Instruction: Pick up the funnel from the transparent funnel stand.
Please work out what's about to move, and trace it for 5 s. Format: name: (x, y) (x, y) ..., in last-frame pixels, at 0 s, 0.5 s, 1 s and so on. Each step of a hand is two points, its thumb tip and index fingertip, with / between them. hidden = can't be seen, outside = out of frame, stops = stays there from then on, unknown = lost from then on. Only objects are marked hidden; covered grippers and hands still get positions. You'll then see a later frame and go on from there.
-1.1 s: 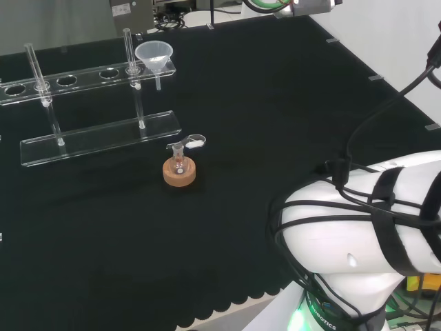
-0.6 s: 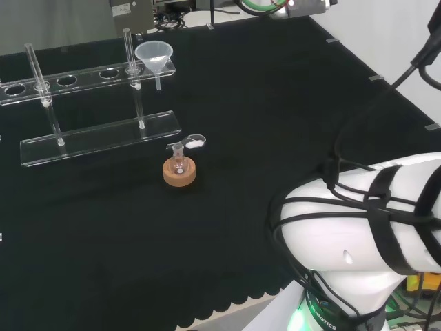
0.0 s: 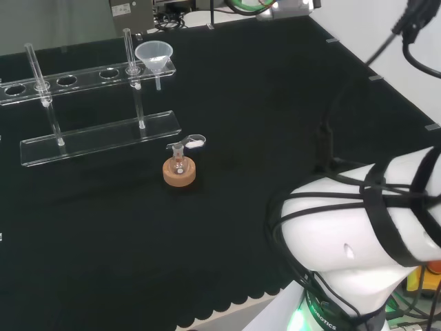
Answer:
five-fingered robot hand: outside outside outside (176, 14)/(191, 2) (157, 32)/(169, 8) (150, 42)/(160, 13) (148, 48)/(157, 16) (145, 56)/(152, 20) (146, 63)/(148, 28) (151, 70)/(148, 36) (153, 72)/(148, 39)

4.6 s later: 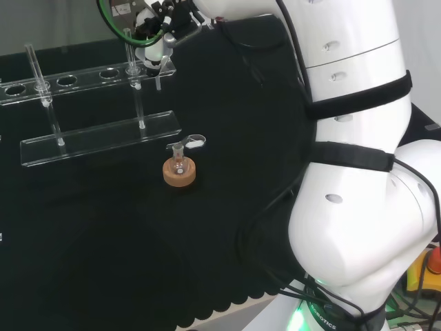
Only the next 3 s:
translucent plastic funnel: (155, 59) (155, 59) (155, 59) (155, 59) (155, 52) (155, 35) (156, 26)
five-fingered robot hand: (152, 72)/(147, 37) (153, 72)/(148, 40) (153, 72)/(149, 43) (153, 72)/(150, 45) (152, 65)/(150, 38) (152, 49)/(150, 21) (153, 39)/(151, 12)

